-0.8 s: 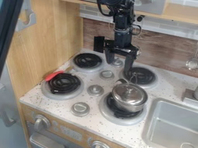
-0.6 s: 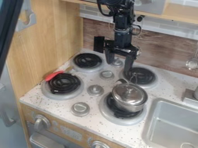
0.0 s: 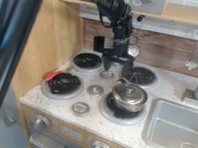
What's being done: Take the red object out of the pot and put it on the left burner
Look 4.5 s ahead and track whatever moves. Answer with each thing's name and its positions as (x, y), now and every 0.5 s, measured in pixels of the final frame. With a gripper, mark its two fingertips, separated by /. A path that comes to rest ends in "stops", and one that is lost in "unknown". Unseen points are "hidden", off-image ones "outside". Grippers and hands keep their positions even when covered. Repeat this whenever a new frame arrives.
toy sushi roll with red centre: (121, 84) (121, 84) (121, 84) (121, 84) (121, 84) (120, 84) (117, 82) (102, 76) (76, 77) (66, 76)
black robot gripper: (106, 70)/(124, 78) (101, 72)/(117, 79) (103, 74)/(118, 81) (105, 76)/(122, 83) (111, 77)/(127, 84) (112, 83)/(127, 88) (111, 83)/(125, 87) (96, 77)/(109, 80) (69, 78)/(83, 81) (59, 78)/(73, 81)

